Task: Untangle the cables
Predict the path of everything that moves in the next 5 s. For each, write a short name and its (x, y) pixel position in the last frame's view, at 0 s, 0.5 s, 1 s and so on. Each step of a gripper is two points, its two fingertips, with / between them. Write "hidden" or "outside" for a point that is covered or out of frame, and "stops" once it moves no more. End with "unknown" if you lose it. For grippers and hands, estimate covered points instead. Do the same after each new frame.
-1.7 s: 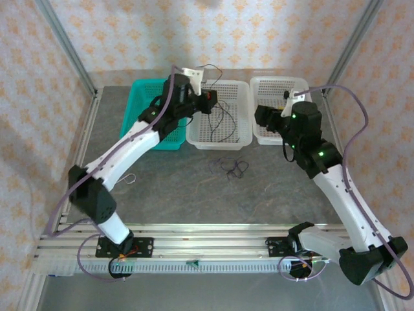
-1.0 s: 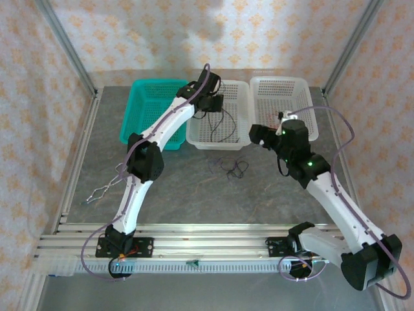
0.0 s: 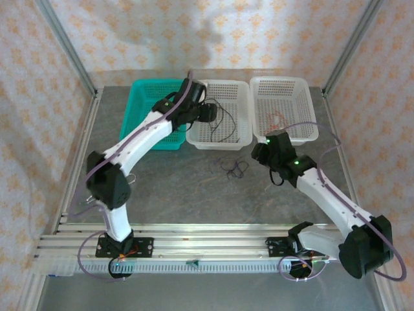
thin purple cable: (222, 165) (222, 165) (222, 165) (222, 165) (225, 170) (228, 173) (229, 174) (230, 174) (229, 168) (216, 149) (194, 122)
thin purple cable: (232, 170) (232, 170) (232, 170) (232, 170) (241, 178) (244, 181) (244, 181) (244, 181) (246, 181) stops
short black cable: (236, 168) (236, 169) (236, 169) (236, 170) (242, 177) (245, 181) (245, 181) (245, 181) (246, 180) (241, 178) (238, 178)
robot's left gripper: (200, 110)/(212, 111) (192, 153)/(205, 154) (190, 156)/(202, 156) (191, 156)/(203, 156) (206, 166)/(217, 168) (215, 165)/(226, 170) (214, 166)/(227, 174) (220, 171)/(223, 173) (219, 169)/(219, 169) (211, 150)/(211, 150) (191, 123)/(191, 123)
robot's right gripper: (257, 151)/(267, 155) (238, 167)/(246, 170) (233, 163)/(239, 165) (238, 165)/(238, 165) (242, 169)/(242, 169) (244, 174)/(244, 174) (244, 175)/(245, 175) (245, 174)/(245, 174) (251, 174)/(251, 174) (259, 178)/(259, 178) (257, 178)/(257, 178)

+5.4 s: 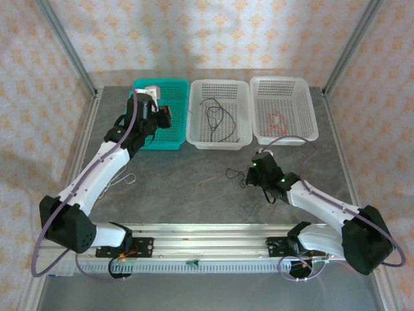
thin purple cable: (177, 111) (165, 115) (157, 121) (157, 126) (157, 128) hidden hidden (157, 128) stops
thin purple cable: (248, 182) (248, 182) (248, 182) (248, 182) (248, 182) (245, 175) (245, 152) (244, 137) (242, 134) stops
robot's left gripper: (167, 110)/(167, 110) (151, 111)/(151, 111) (152, 111)/(152, 111) (148, 118)/(155, 117) (144, 108)/(150, 106) (181, 128)/(190, 129) (201, 135)/(210, 137) (216, 124)/(222, 123) (228, 129)/(233, 129) (226, 128)/(233, 128) (231, 127)/(231, 127)
robot's right gripper: (253, 173)/(253, 173) (251, 172)/(251, 172) (247, 172)/(247, 172) (246, 171)/(247, 171) (249, 170)/(249, 170) (249, 162)/(249, 162) (253, 145)/(253, 145) (249, 130)/(249, 130) (245, 128)/(245, 128) (249, 126)/(249, 126) (246, 127)/(246, 127)

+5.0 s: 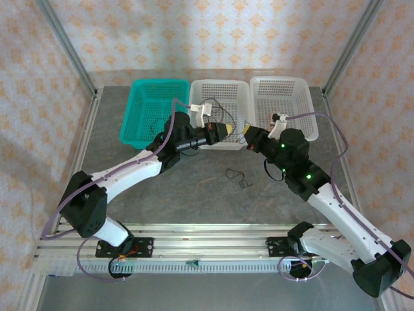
thin purple cable: (241, 132) (233, 115) (210, 100) (177, 89) (166, 101) (164, 113) (165, 121) (166, 124) hidden hidden (166, 124)
robot's left gripper: (231, 127)/(231, 127) (222, 106)/(222, 106) (200, 91)/(200, 91) (169, 80)/(170, 80) (154, 91)/(154, 91) (157, 102)/(157, 102) (153, 106)/(159, 105) (152, 104)/(167, 101) (175, 128)/(191, 128) (193, 136)/(208, 137) (195, 136)/(210, 137)
robot's right gripper: (246, 127)/(246, 127) (249, 122)/(256, 124) (254, 115)/(269, 119) (242, 137)/(264, 141) (240, 153)/(262, 157) (241, 153)/(264, 157) (242, 157)/(264, 161) (243, 160)/(262, 164) (239, 166)/(252, 168) (241, 178)/(249, 178) (235, 183)/(250, 181)

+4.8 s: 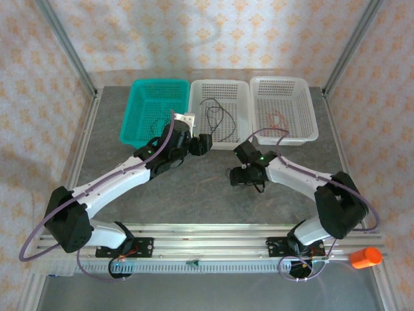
short black cable: (238, 178) (237, 178) (235, 177) (235, 175) (235, 160) (239, 129) (235, 123) (229, 124) (233, 119) (233, 115) (220, 112)
robot's left gripper: (194, 135)/(209, 137) (196, 136)/(210, 137) (197, 138)/(212, 139) (197, 137)/(212, 138) (186, 131)/(206, 135) (200, 134)/(215, 144) (214, 130)/(227, 140) (222, 127)/(228, 131) (223, 126)/(223, 126) (209, 124)/(209, 124) (206, 105)/(206, 105)
robot's right gripper: (235, 180)/(250, 179) (232, 187)/(245, 185) (235, 189)/(240, 188) (237, 183)/(237, 183) (238, 157)/(238, 157) (246, 123)/(246, 123) (237, 117)/(237, 117) (234, 120)/(234, 120) (244, 115)/(244, 115) (267, 107)/(267, 107) (247, 107)/(247, 107)

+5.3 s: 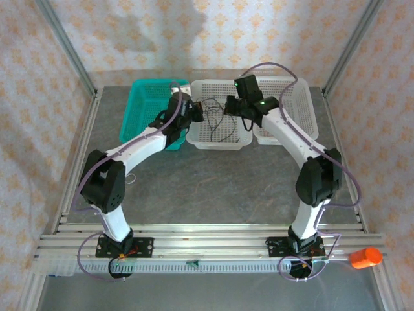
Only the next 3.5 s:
short black cable: (213, 110) (175, 114) (166, 124) (168, 128) stops
robot's left gripper: (199, 105)/(199, 105) (155, 106)/(155, 106) (139, 120)/(150, 114) (134, 115)/(154, 106) (116, 145)/(137, 135) (105, 153)/(128, 144) (112, 150)/(136, 144) (114, 146)/(137, 141)
robot's right gripper: (230, 106)/(230, 106) (181, 108)/(181, 108) (170, 109)/(175, 110) (171, 102)/(188, 102) (229, 121)/(252, 125) (289, 152)/(311, 164) (293, 152)/(314, 162) (282, 141)/(304, 147)

